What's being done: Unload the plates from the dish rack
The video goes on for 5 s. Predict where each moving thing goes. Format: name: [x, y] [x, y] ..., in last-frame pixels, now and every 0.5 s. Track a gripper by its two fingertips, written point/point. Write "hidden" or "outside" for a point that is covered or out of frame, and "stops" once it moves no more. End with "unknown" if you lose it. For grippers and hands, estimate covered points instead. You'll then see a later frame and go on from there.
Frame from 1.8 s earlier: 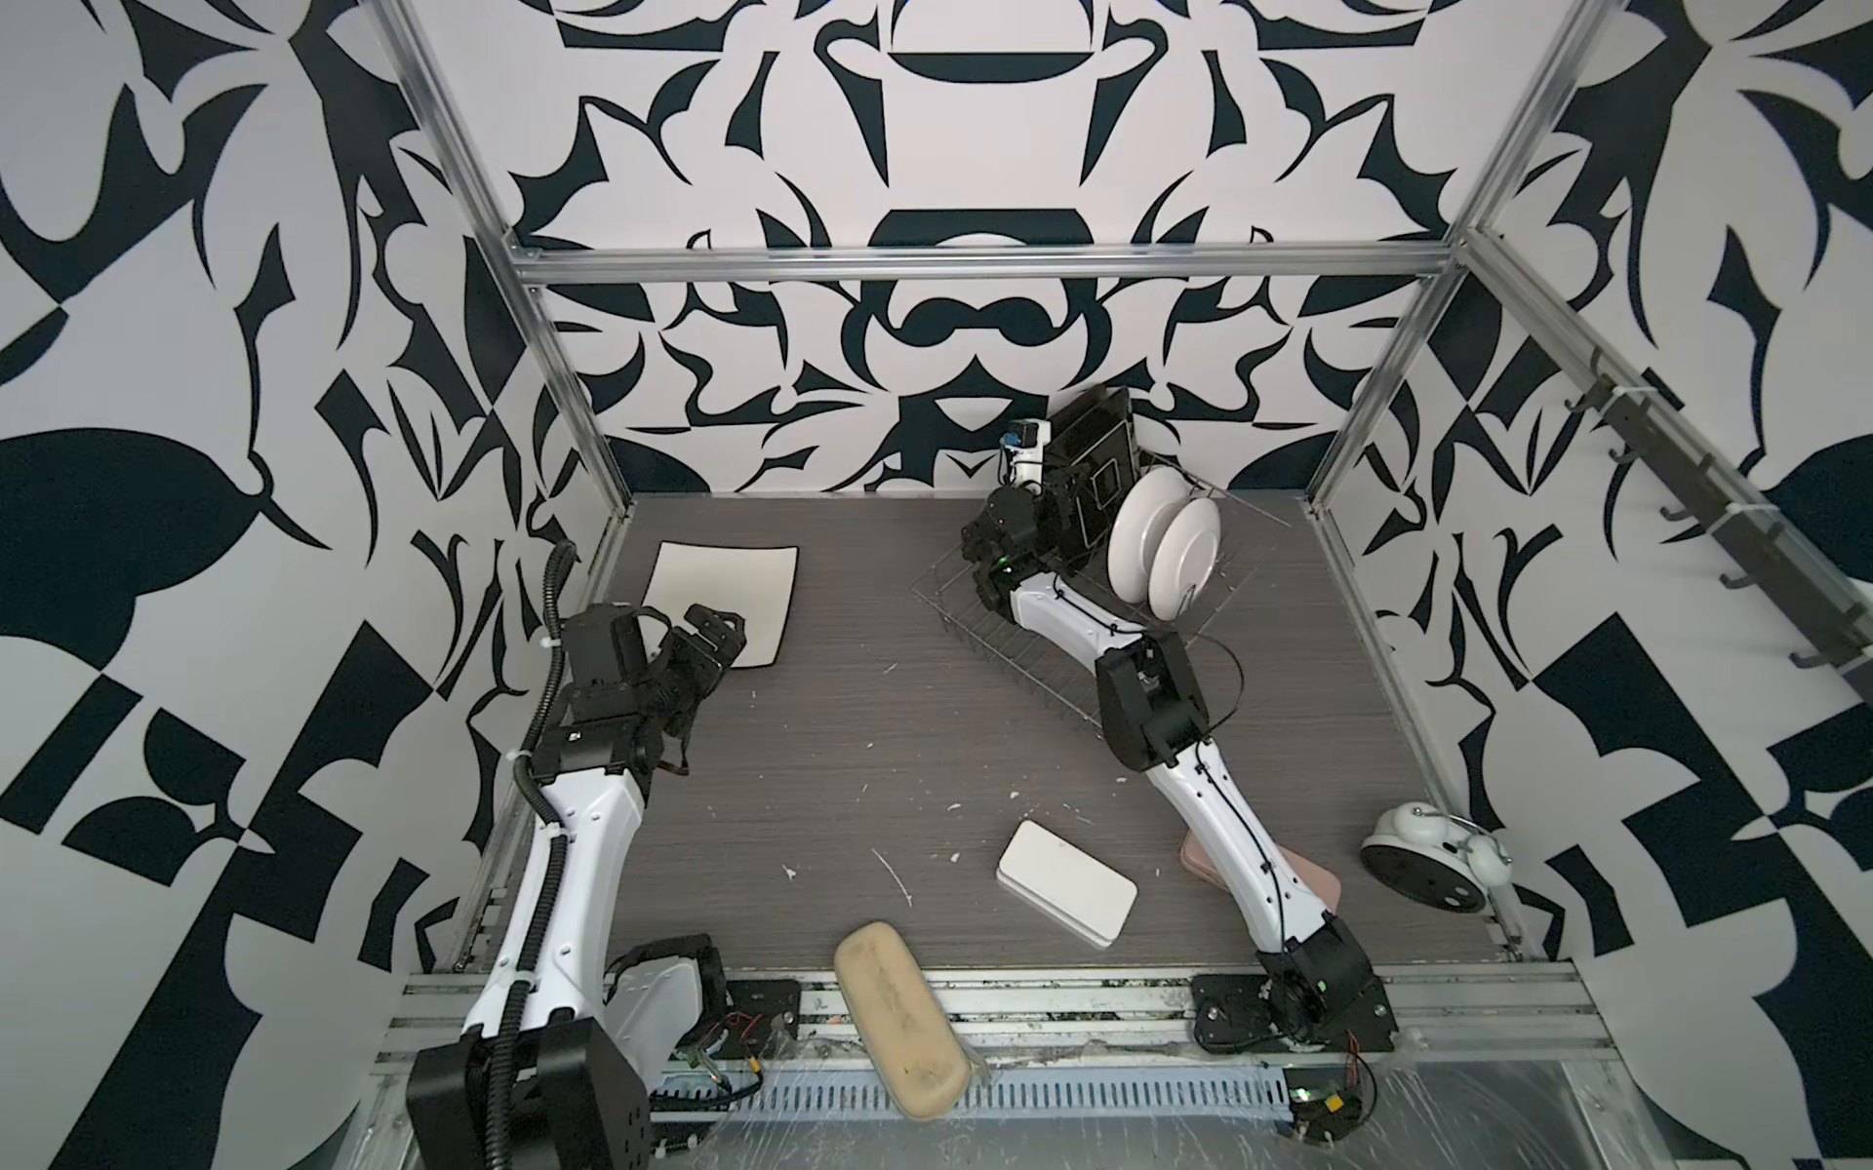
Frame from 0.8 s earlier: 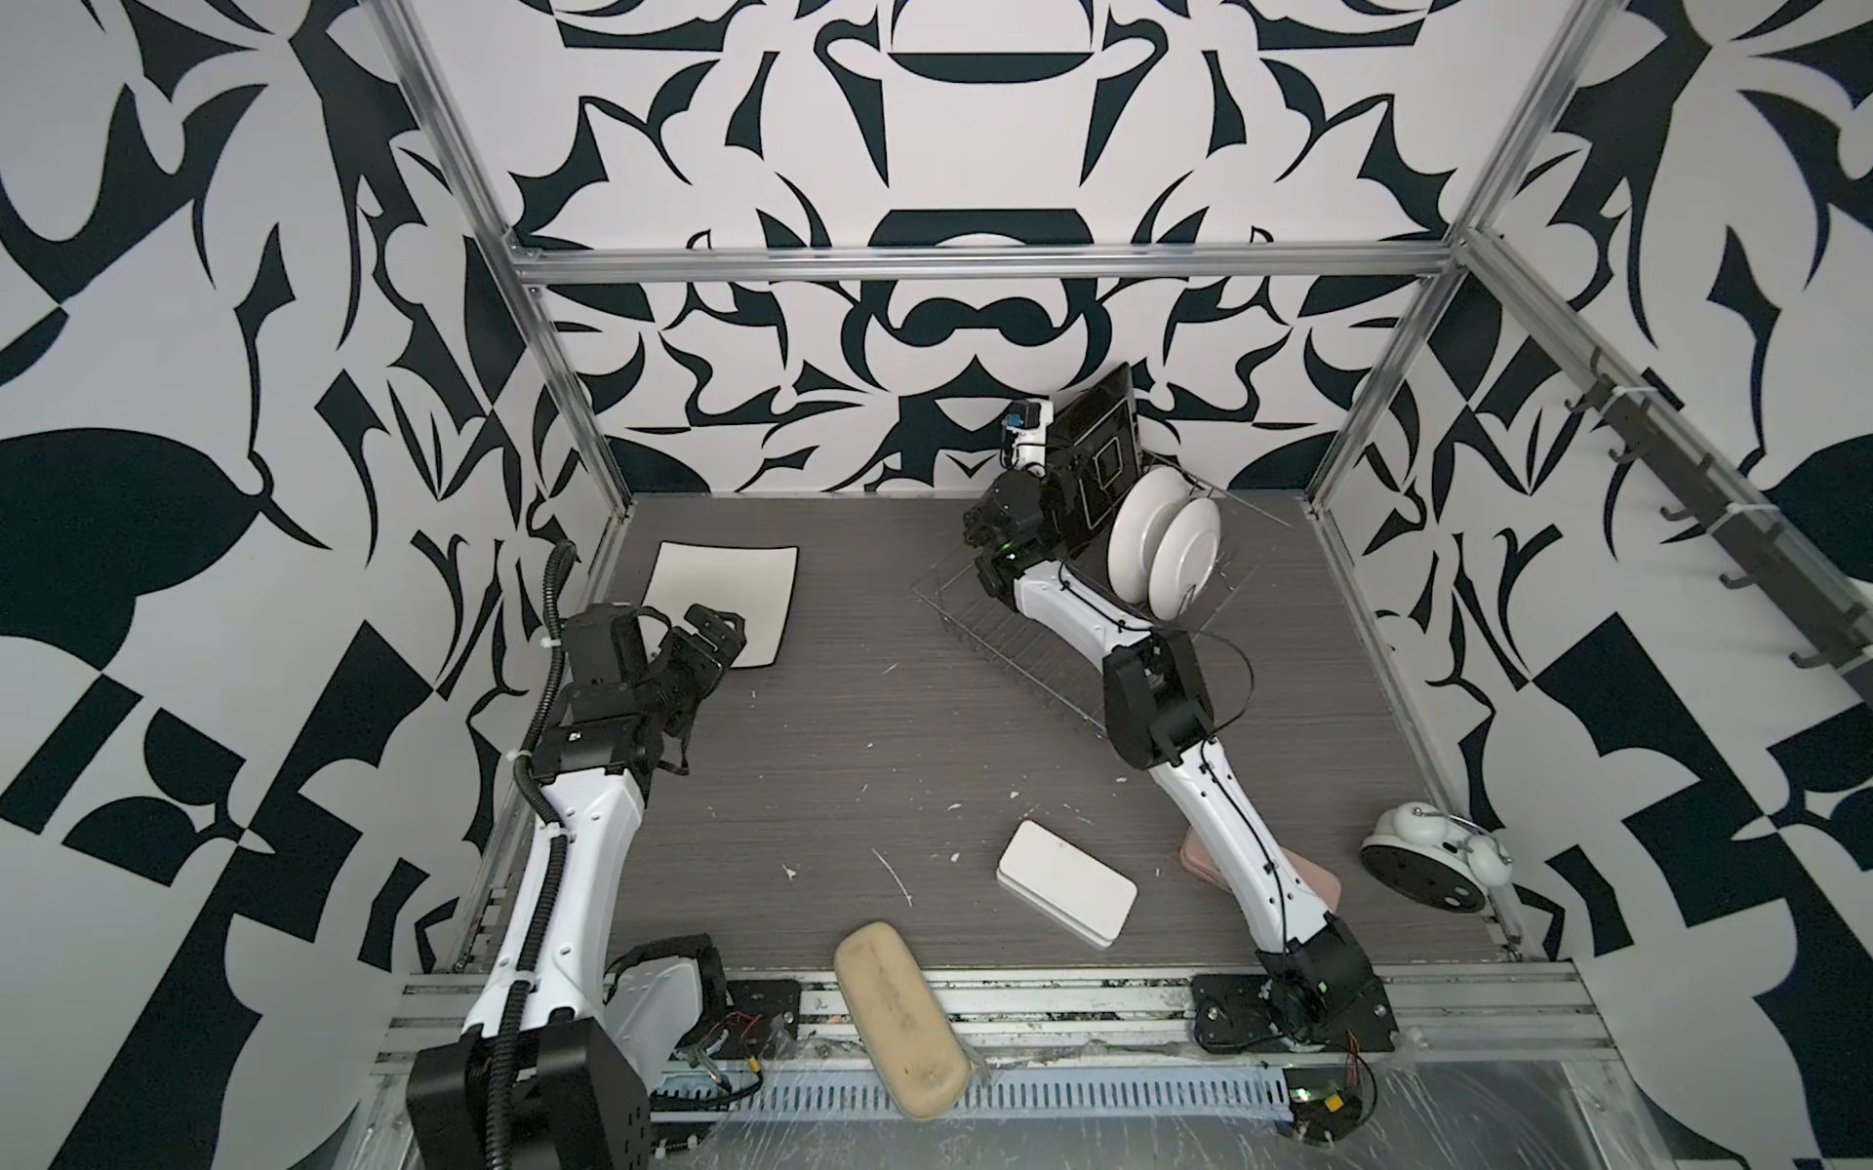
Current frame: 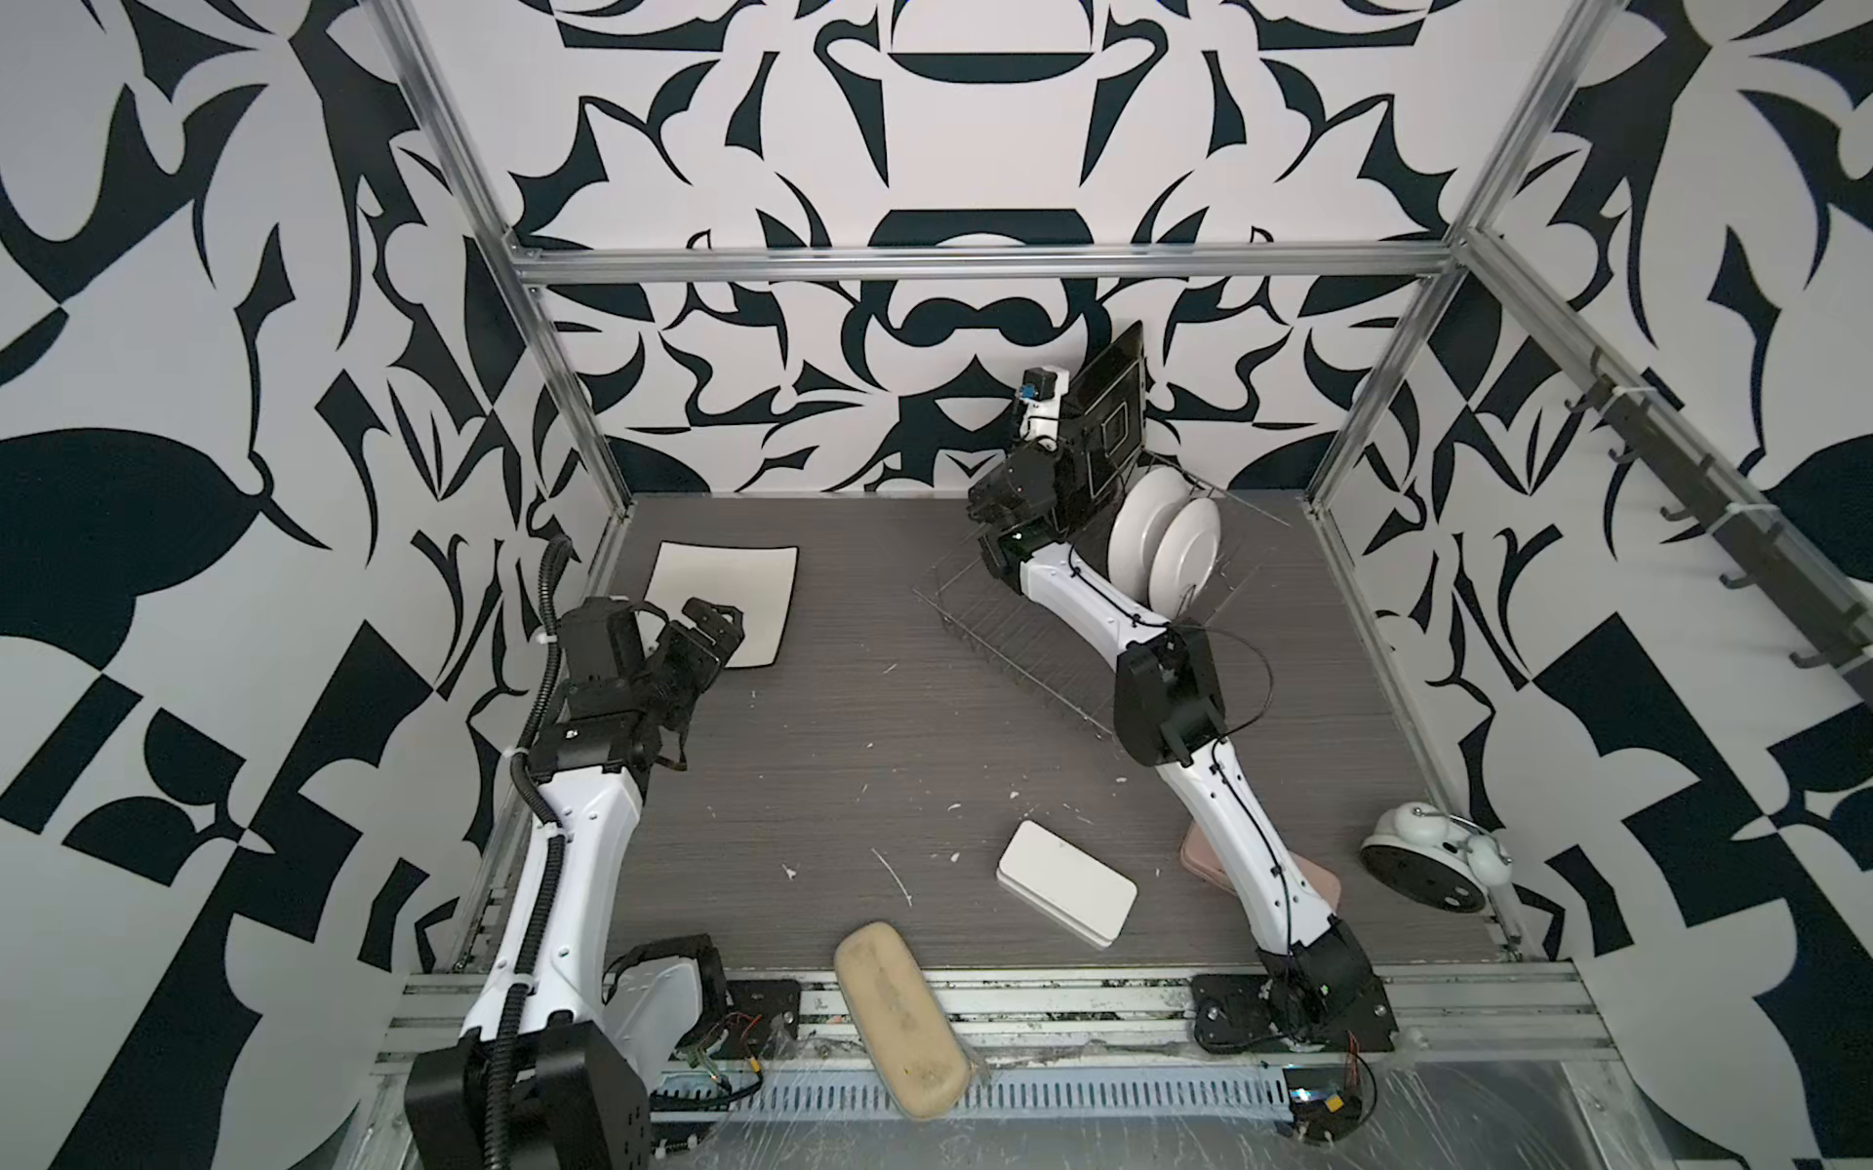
square floral plate: [1100, 427] [1101, 382] [1083, 349] [1072, 318] [1055, 352] [1025, 467] [1023, 516] [993, 536] [978, 547] [963, 561] [959, 568]
robot's left gripper: [698, 674]/[738, 613] [699, 672]/[738, 611] [697, 666]/[736, 606] [690, 626]/[728, 568] [709, 605]/[732, 545] [729, 606]/[739, 547] [762, 608]/[771, 551] [802, 619]/[811, 562] [845, 612]/[853, 557] [882, 617]/[890, 569] [901, 603]/[906, 574]
robot's right gripper: [1087, 405]/[1096, 408] [1098, 368]/[1108, 372] [1064, 356]/[1076, 360] [1080, 332]/[1095, 335] [1092, 340]/[1106, 343] [1073, 457]/[1082, 461] [1069, 499]/[1075, 504] [1047, 516]/[1051, 523] [1039, 532]/[1043, 538] [1016, 542]/[1019, 548] [1015, 556]/[1018, 563]

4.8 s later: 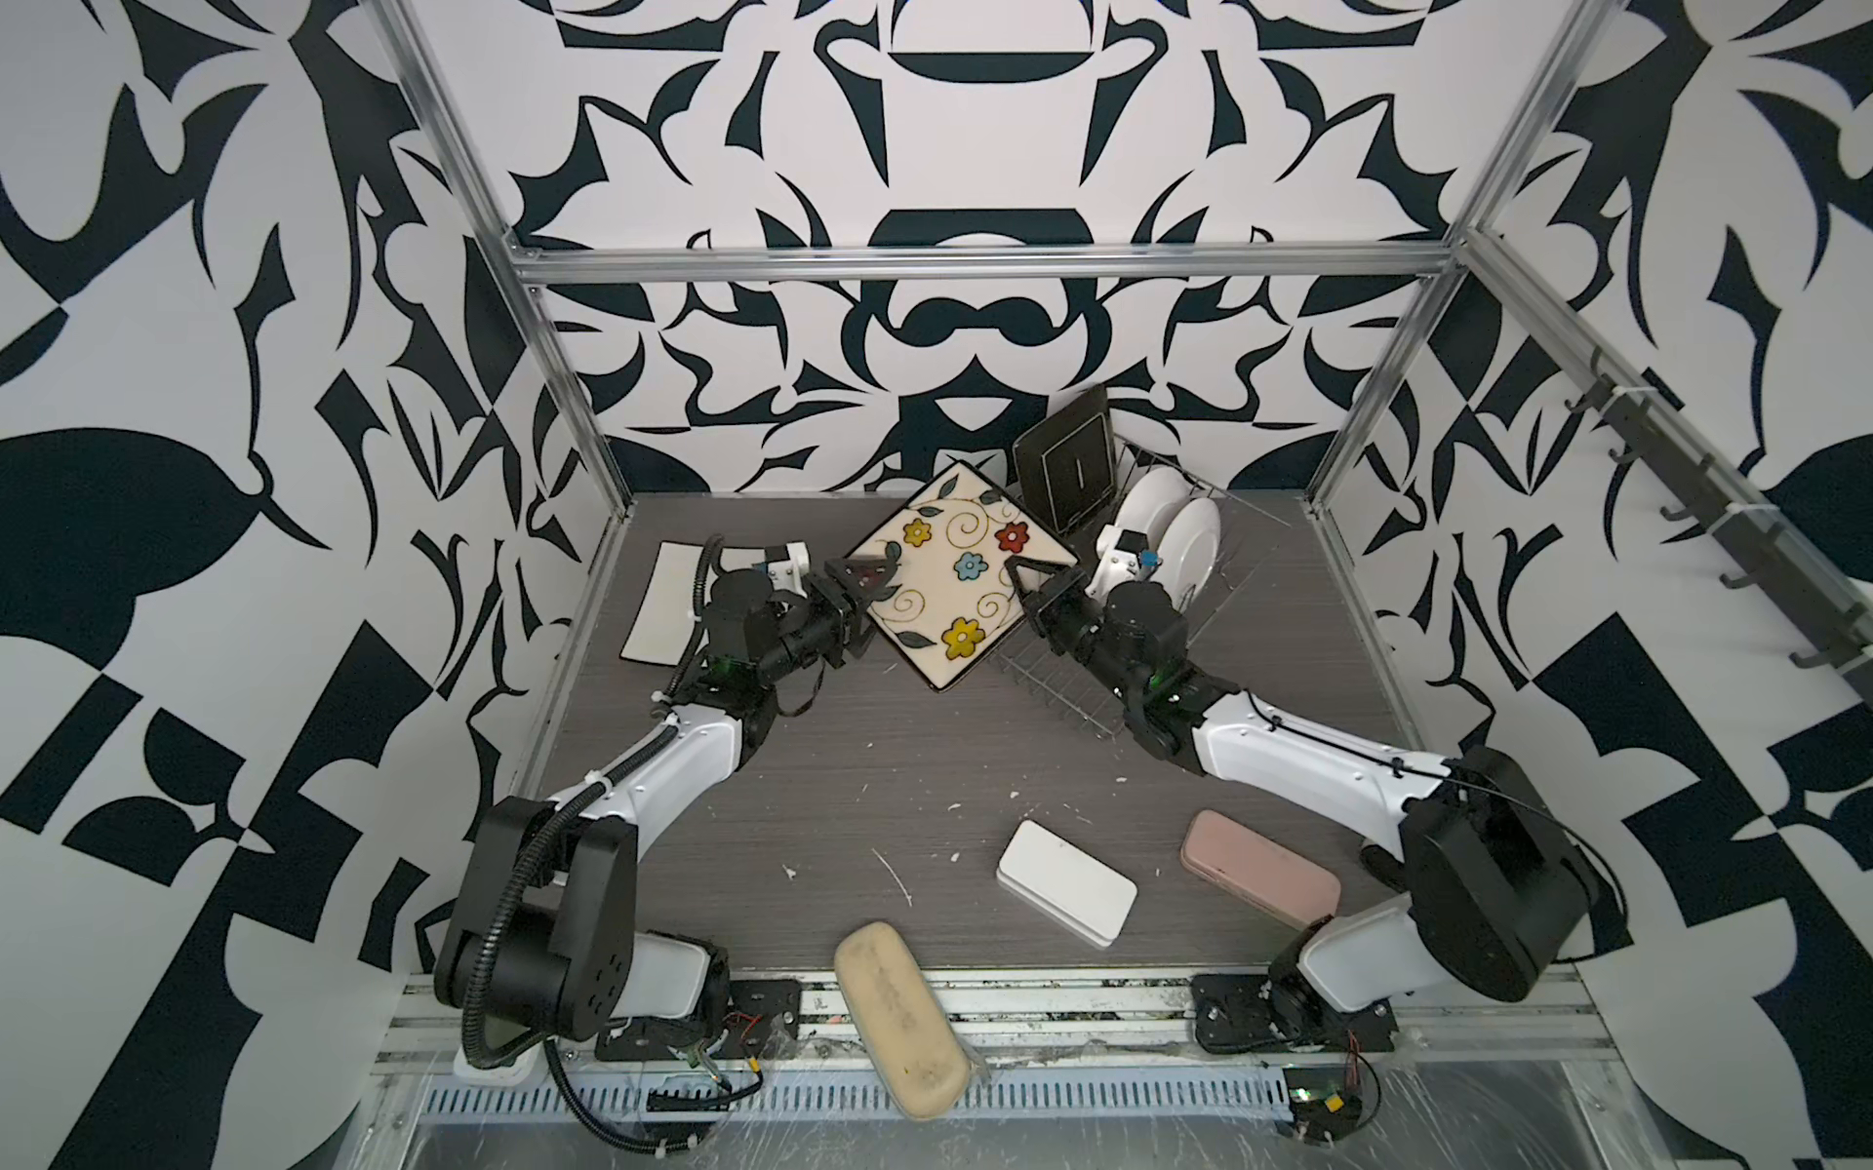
square floral plate: [957, 573] [961, 562] [963, 559] [963, 559] [961, 562] [925, 553] [848, 546] [765, 576] [702, 599] [695, 612] [704, 621]
robot's left gripper: [892, 602]/[897, 566] [906, 599]/[909, 574] [906, 586]/[908, 569] [907, 582]/[908, 576] [909, 586]/[910, 580] [885, 582]/[885, 576] [801, 557]/[800, 551] [729, 626]/[729, 619] [670, 644]/[669, 637] [673, 655]/[672, 648] [684, 661]/[682, 654]
robot's right gripper: [1013, 556]/[1016, 563] [1020, 550]/[1023, 557] [1020, 549]/[1022, 557] [1018, 549]/[1020, 557] [1030, 528]/[1032, 561] [1047, 513]/[1045, 556] [1069, 499]/[1061, 542] [1075, 508]/[1074, 550] [1077, 522]/[1083, 565] stops

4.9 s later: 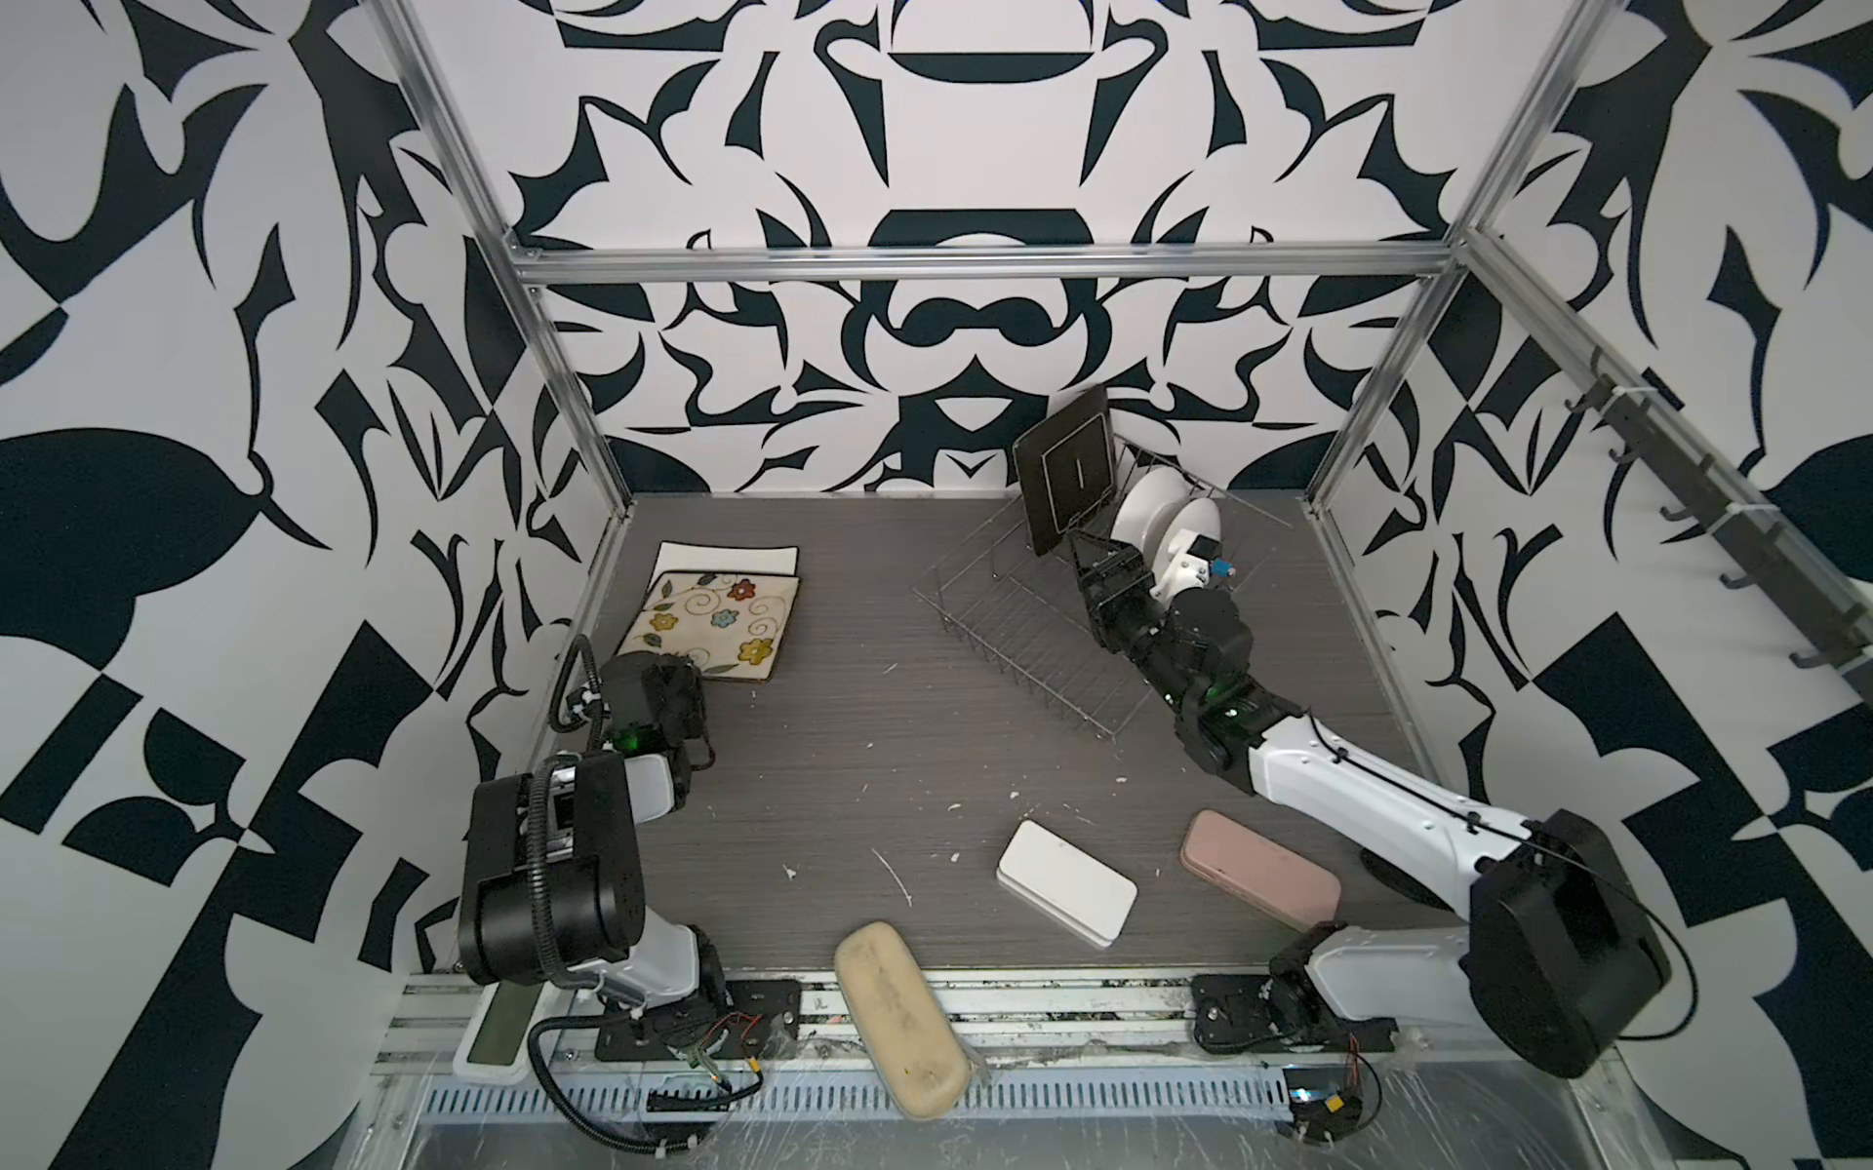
robot's left gripper: [685, 664]/[684, 657] [674, 645]/[673, 639] [680, 647]/[678, 640] [684, 642]/[683, 635] [687, 642]/[686, 635] [686, 642]/[685, 635] [683, 640]/[678, 618] [688, 650]/[681, 612] [699, 651]/[692, 608] stops

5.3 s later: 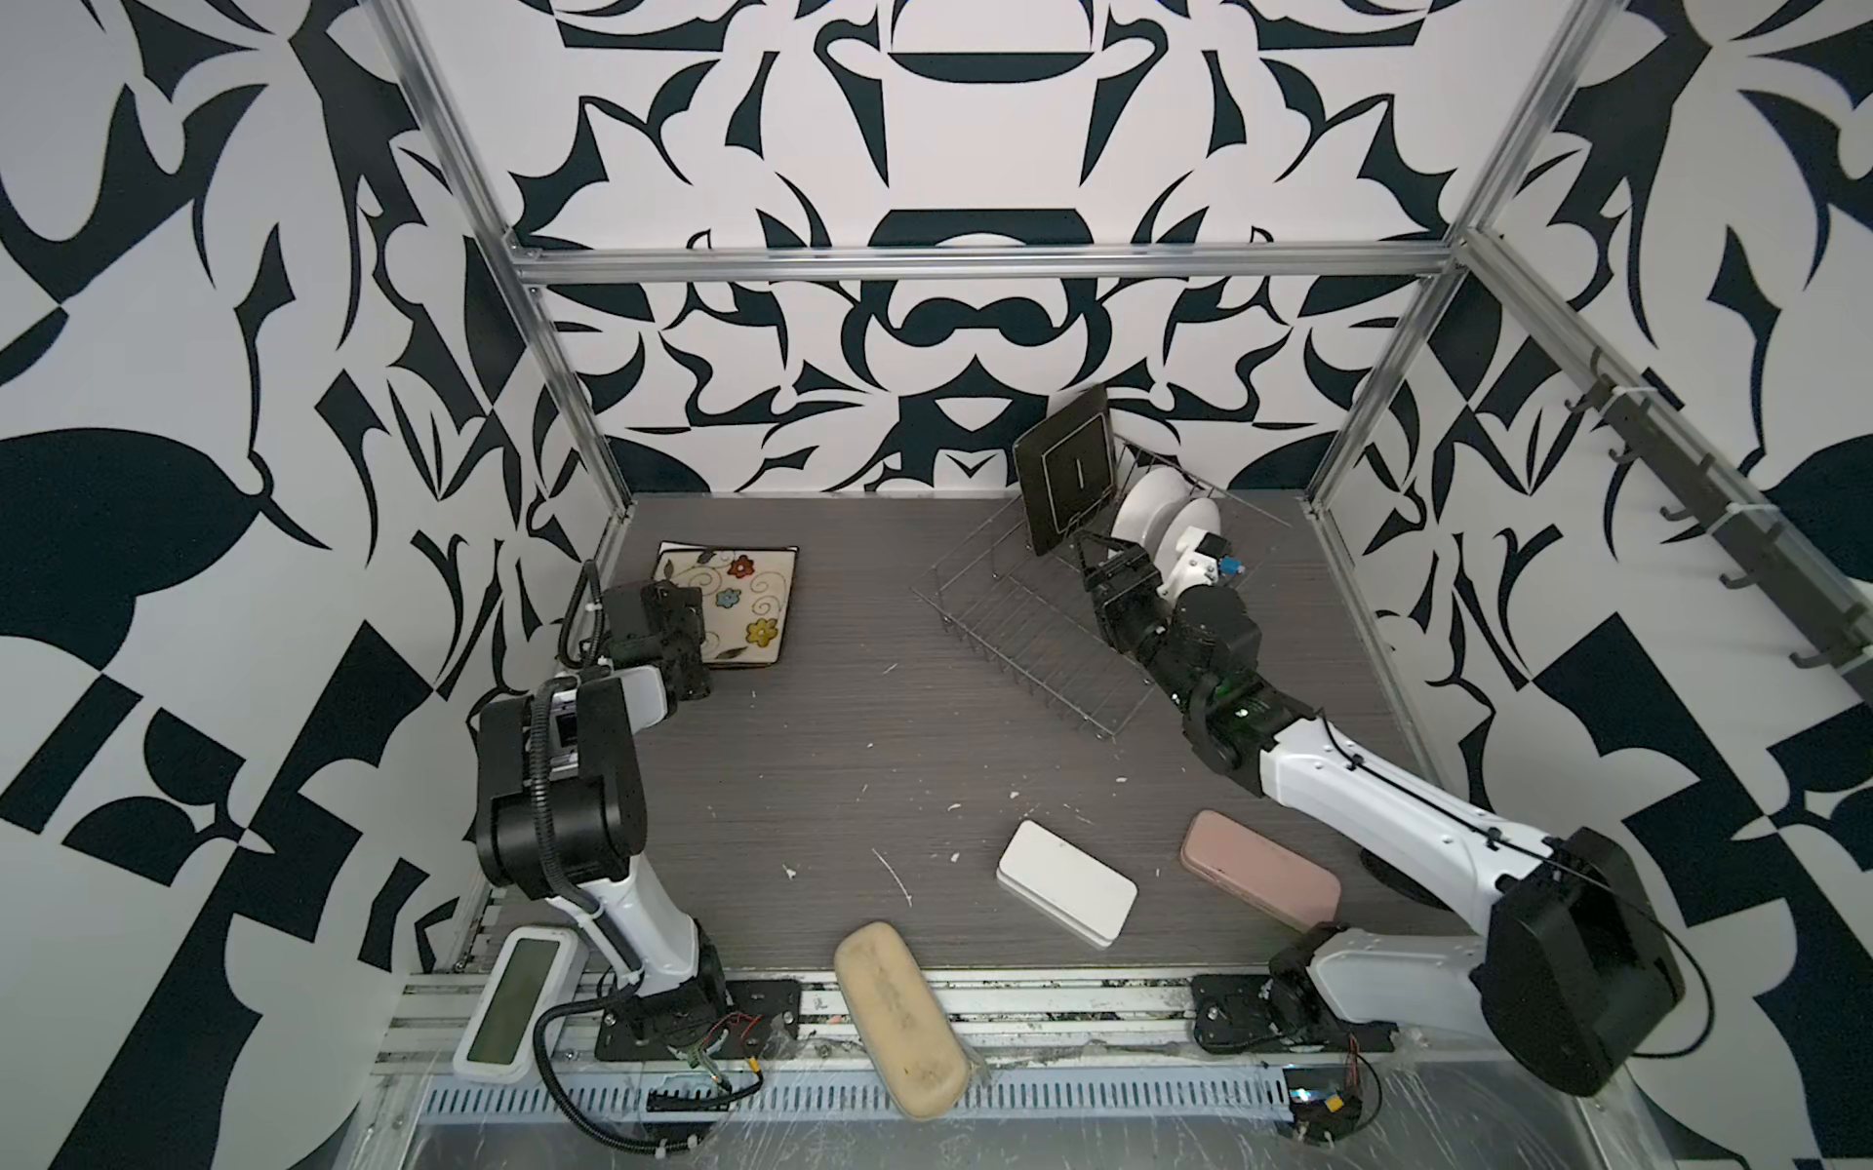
robot's left gripper: [701, 659]/[693, 593] [705, 655]/[696, 590] [699, 668]/[693, 601] [684, 688]/[686, 618] [686, 623]/[716, 557] [786, 575]/[845, 540] [804, 617]/[865, 591] [796, 620]/[860, 601] [790, 623]/[855, 605] [790, 618]/[856, 595] [807, 607]/[868, 574]

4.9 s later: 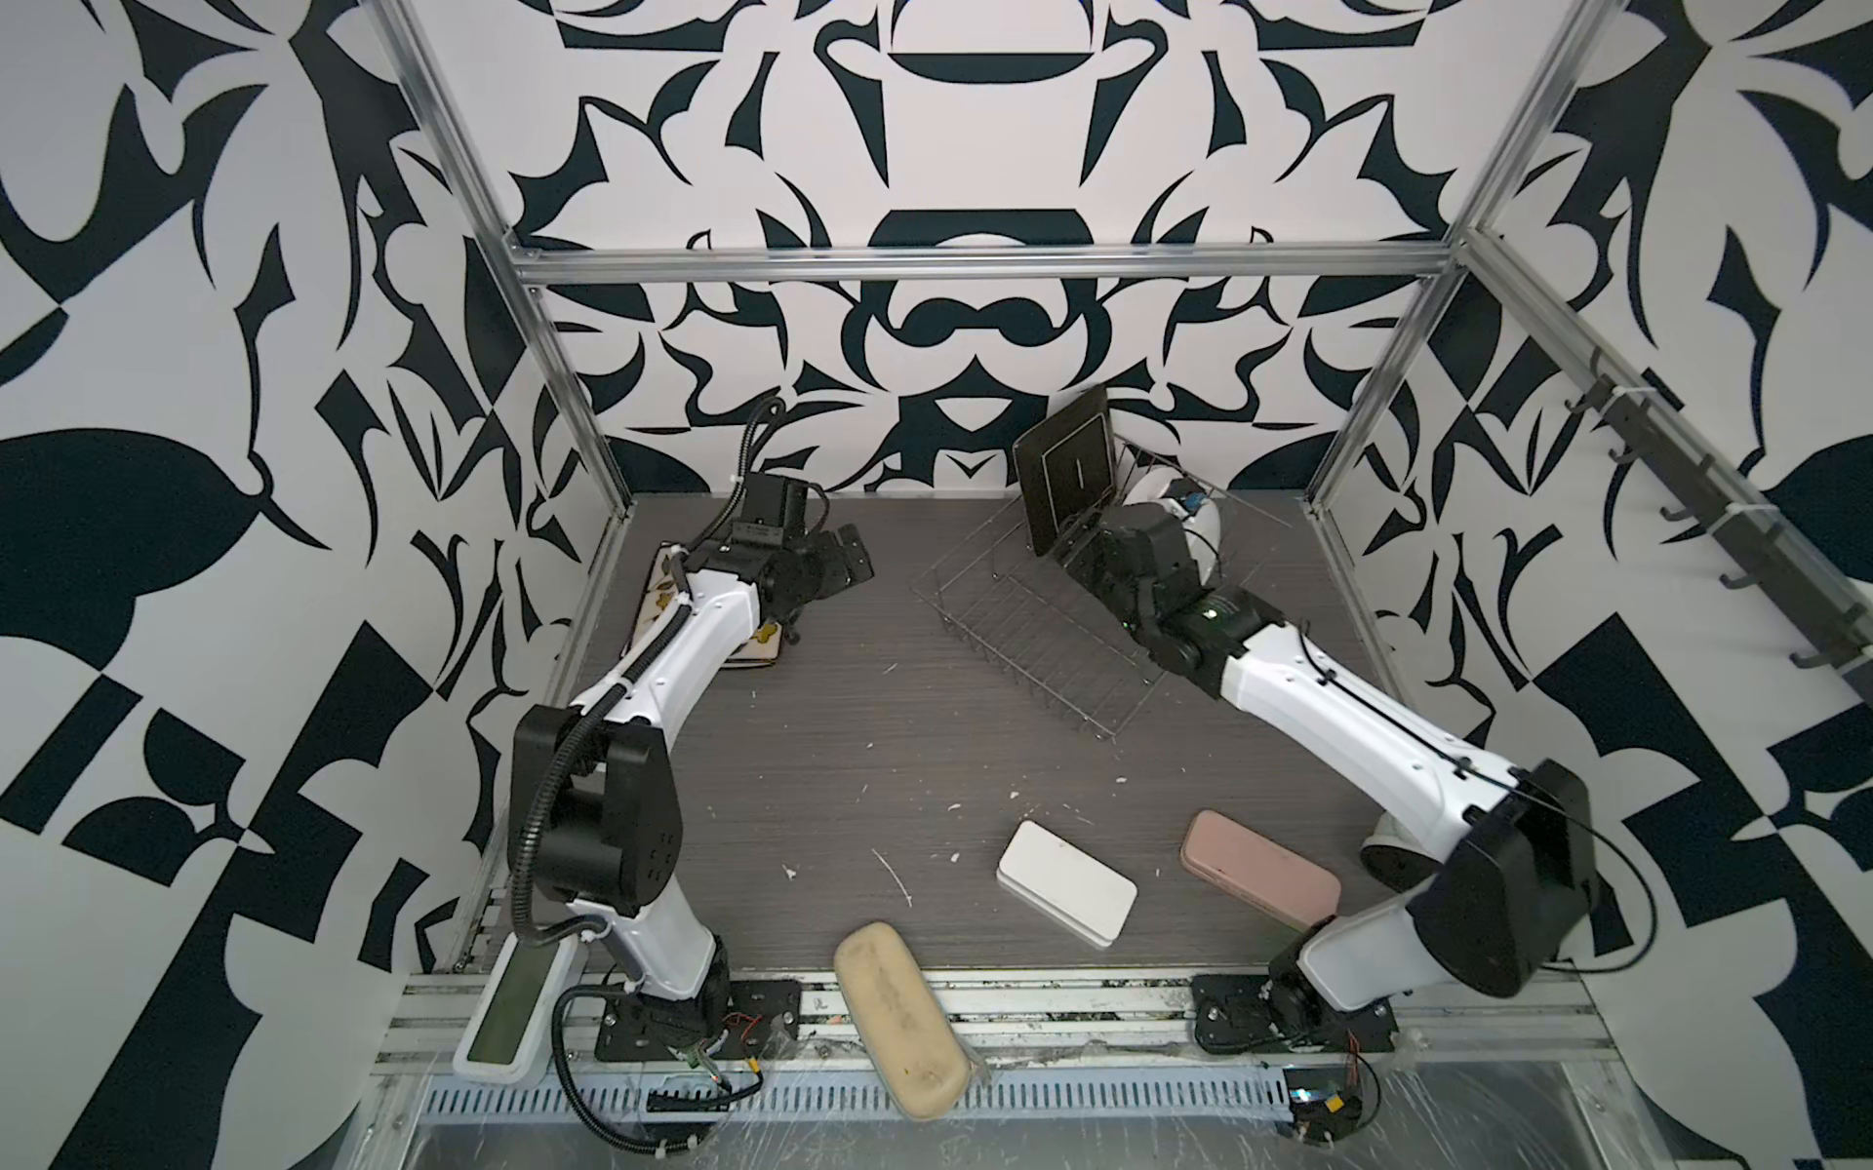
robot's left gripper: [802, 588]/[866, 558] [801, 619]/[858, 581] stops
robot's right gripper: [1067, 523]/[1110, 559] [1009, 510]/[1066, 525] [995, 497]/[1044, 502] [994, 479]/[1038, 483] [1013, 466]/[1055, 475] [1019, 463]/[1056, 474] [1025, 455]/[1057, 466] [1031, 440]/[1059, 451] [1040, 443]/[1059, 450] stops

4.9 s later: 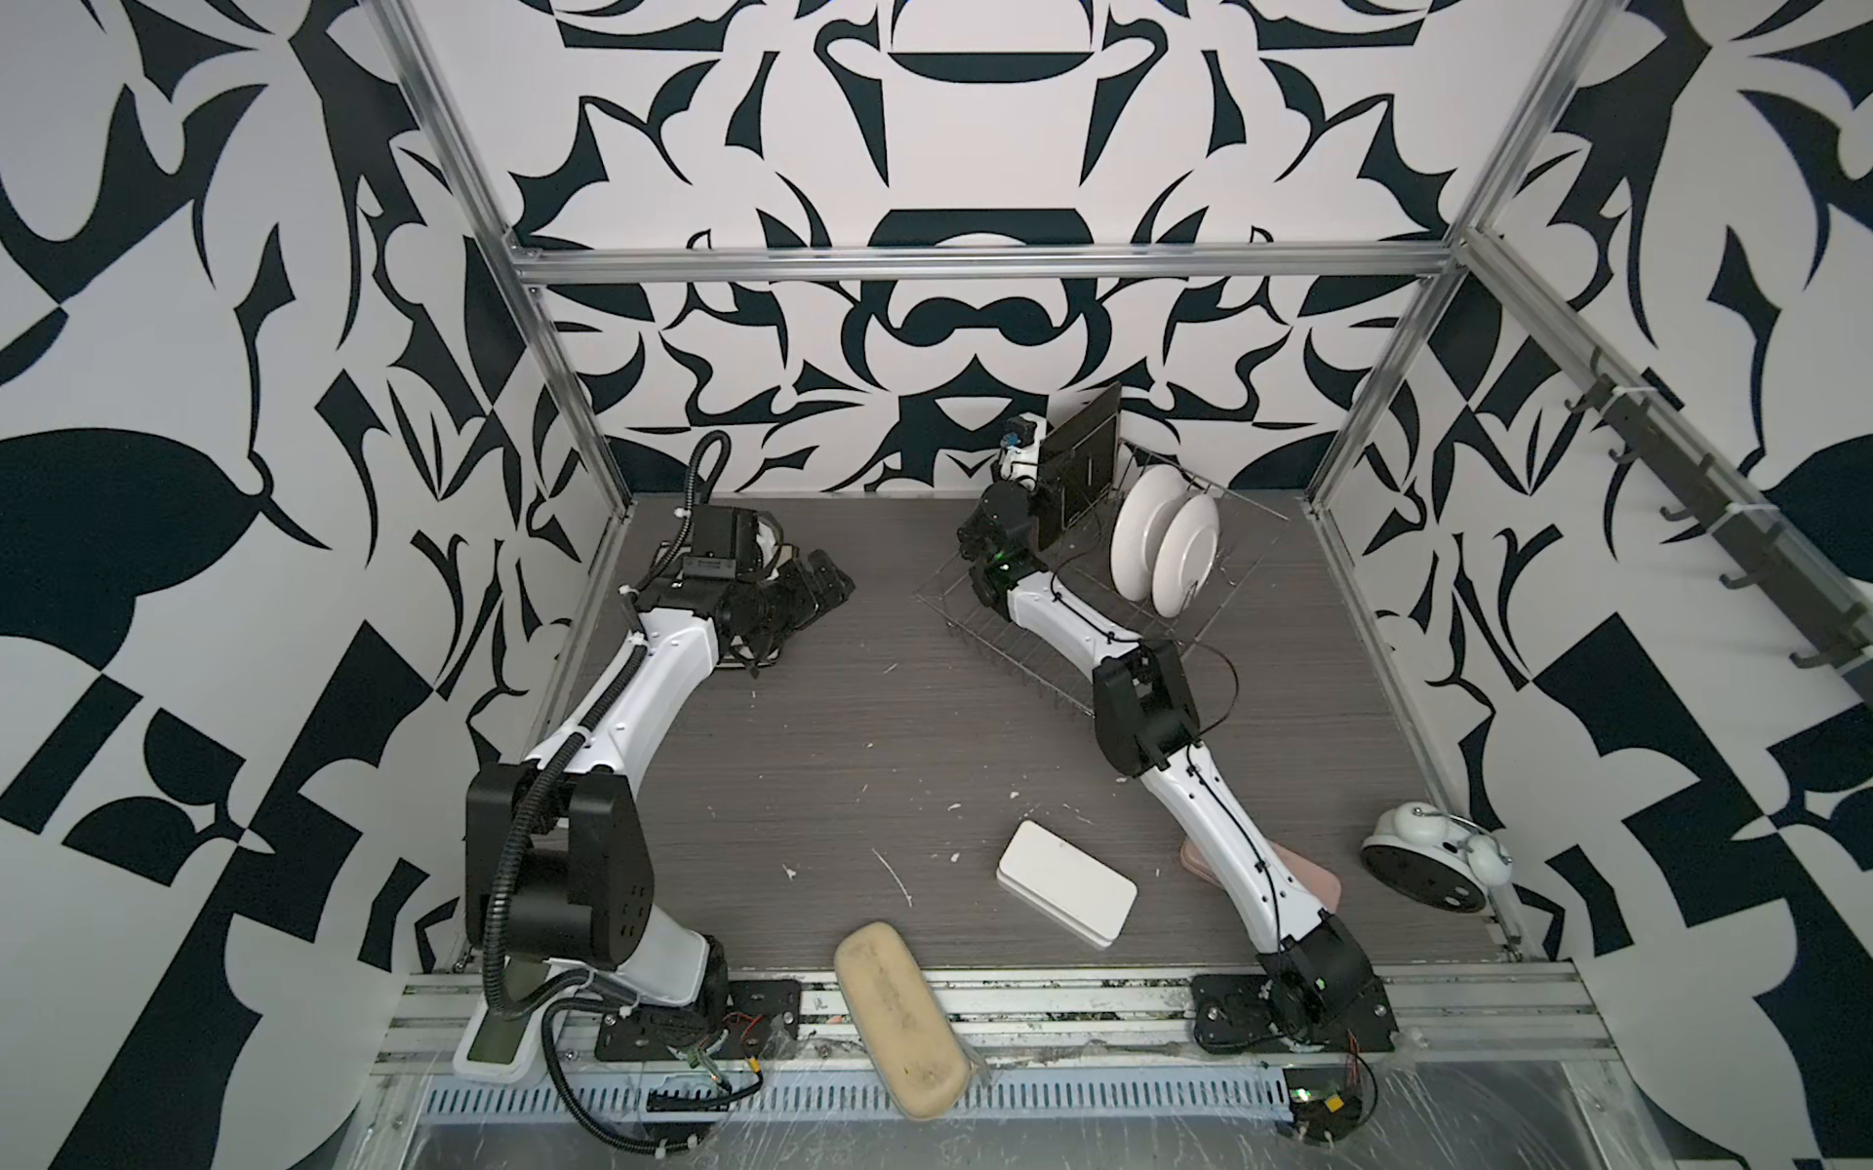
square black plate: [1074, 465] [1071, 462] [1066, 457] [1060, 444] [1062, 392] [1033, 383] [1065, 354] [1067, 410] [1069, 467] [1064, 515] [1036, 526]
robot's left gripper: [795, 625]/[851, 585] [796, 625]/[852, 585] [796, 625]/[852, 585] [797, 625]/[853, 585] [797, 625]/[853, 585] [796, 613]/[851, 573] [802, 601]/[852, 557] [814, 593]/[855, 542] [842, 585]/[871, 531] [876, 572]/[900, 519] [921, 568]/[941, 520]
robot's right gripper: [1051, 443]/[1065, 448] [1058, 441]/[1069, 445] [1057, 433]/[1065, 436] [1053, 422]/[1061, 424] [1054, 379]/[1063, 382] [1023, 371]/[1033, 374] [1074, 349]/[1087, 351] [1252, 412]/[1261, 418] [1179, 495]/[1183, 502] [1133, 510]/[1135, 517] [1113, 520]/[1115, 527]

